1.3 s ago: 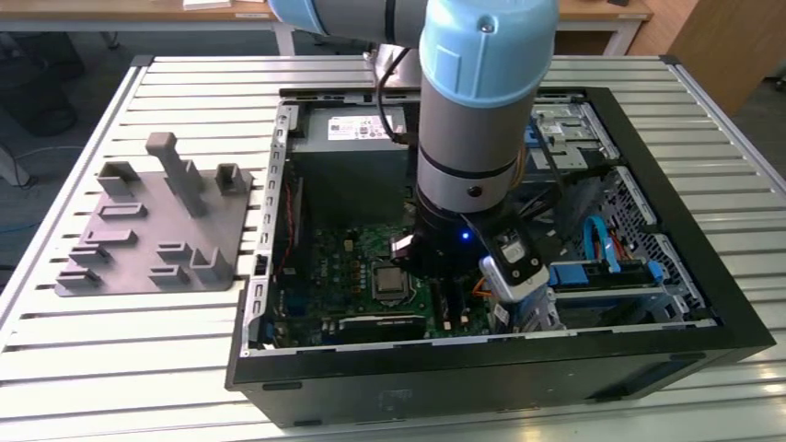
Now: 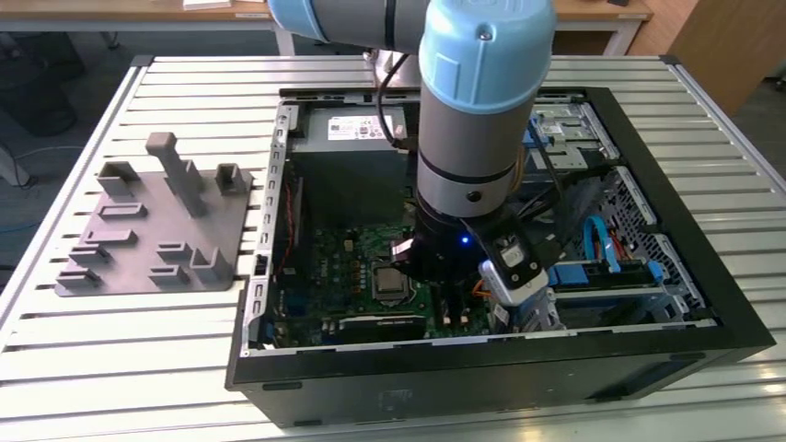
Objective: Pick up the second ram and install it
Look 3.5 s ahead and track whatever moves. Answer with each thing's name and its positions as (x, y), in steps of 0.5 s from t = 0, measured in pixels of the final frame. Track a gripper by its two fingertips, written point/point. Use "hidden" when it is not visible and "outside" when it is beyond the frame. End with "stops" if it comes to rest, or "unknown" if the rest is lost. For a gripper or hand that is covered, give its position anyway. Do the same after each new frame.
gripper: (444, 294)/(444, 294) (444, 294)/(444, 294) (446, 288)/(446, 288) (445, 280)/(445, 280) (443, 266)/(443, 266) (442, 260)/(442, 260) (444, 251)/(444, 251) (445, 249)/(445, 249)

